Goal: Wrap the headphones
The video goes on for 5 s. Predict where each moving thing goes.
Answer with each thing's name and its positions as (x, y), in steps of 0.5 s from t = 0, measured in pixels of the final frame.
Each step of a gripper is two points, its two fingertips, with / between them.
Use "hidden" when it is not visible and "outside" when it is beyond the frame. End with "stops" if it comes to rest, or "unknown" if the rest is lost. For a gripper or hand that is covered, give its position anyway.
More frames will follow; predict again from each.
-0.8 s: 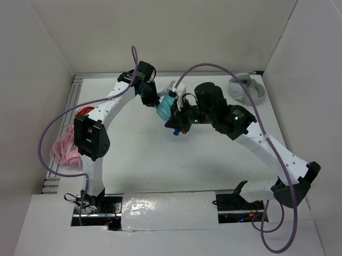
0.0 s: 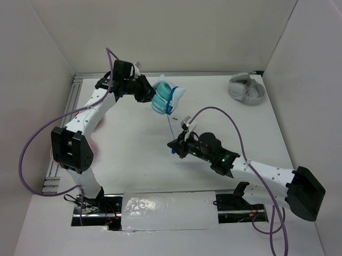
teal cat-ear headphones with blue cable: (167, 97) (165, 100) (169, 119) (168, 130) (169, 129) (173, 127) (187, 125) (209, 125) (225, 133) (237, 146) (246, 159)
robot's left gripper: (159, 99)/(160, 97) (164, 98)/(165, 97) (166, 110)/(167, 111) (163, 121)/(164, 122) (160, 119)/(162, 119) (159, 122)/(161, 122) (173, 123)/(175, 123) (198, 120)/(200, 119) (216, 131)/(218, 131) (225, 142)/(227, 142) (223, 150)/(239, 152)
robot's right gripper: (167, 144)/(167, 144) (181, 131)/(181, 131) (186, 128)/(186, 128) (185, 135)/(185, 135) (183, 134)/(183, 134) (186, 124)/(186, 124) (200, 119)/(200, 119) (226, 116)/(226, 116) (242, 130)/(242, 130) (251, 145)/(251, 145) (255, 147)/(255, 147)

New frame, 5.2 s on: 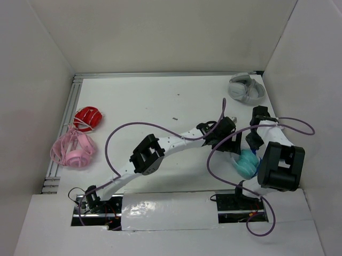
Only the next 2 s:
robot's left gripper: (224, 151)/(239, 154) (229, 151)/(244, 154) (217, 142)/(232, 144) (172, 115)/(189, 115) (89, 139)/(101, 130)
robot's right gripper: (253, 148)/(253, 149) (251, 148)/(252, 149) (247, 138)/(259, 152) (247, 109)/(262, 121) (240, 100)/(255, 107)

